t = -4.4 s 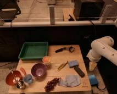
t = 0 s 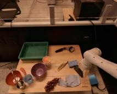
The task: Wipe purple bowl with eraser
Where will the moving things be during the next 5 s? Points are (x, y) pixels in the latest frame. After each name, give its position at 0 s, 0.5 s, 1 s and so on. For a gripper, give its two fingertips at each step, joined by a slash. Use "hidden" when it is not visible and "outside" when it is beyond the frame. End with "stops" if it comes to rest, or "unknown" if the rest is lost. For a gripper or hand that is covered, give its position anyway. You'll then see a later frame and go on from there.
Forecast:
robot's right gripper: (84, 75)/(78, 63) (84, 76)/(77, 64) (83, 76)/(77, 64) (83, 74)/(76, 63) (86, 72)/(74, 66) (87, 72)/(74, 72) (86, 72)/(74, 73) (85, 71)/(73, 71) (85, 72)/(73, 72) (81, 73)/(76, 72) (79, 73)/(78, 73)

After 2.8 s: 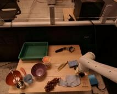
black eraser: (79, 72) (79, 71) (79, 71) (78, 71) (78, 70) (78, 70) (77, 70) (76, 71) (75, 72) (74, 73) (72, 74)
robot's right gripper: (87, 72)/(74, 73) (86, 72)/(74, 71) (85, 72)/(73, 71) (83, 73)/(75, 72) (79, 73)/(78, 73) (79, 72)/(78, 72) (78, 72)/(77, 72) (77, 72)/(76, 72) (76, 72)/(76, 72) (76, 73)/(75, 73) (75, 73)/(72, 74)

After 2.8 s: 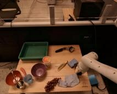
black eraser: (78, 70) (77, 71) (75, 71) (74, 72) (73, 73) (72, 74) (70, 75) (69, 76) (68, 77) (67, 78) (65, 78)
robot's right gripper: (79, 72)/(78, 72) (78, 72)/(77, 72) (77, 72)/(76, 72) (76, 72)/(75, 72) (75, 73)/(73, 73) (72, 73)/(71, 74) (71, 74)/(68, 75) (70, 74)/(65, 76) (71, 74)/(62, 78) (72, 74)/(61, 79) (72, 75)/(60, 79)

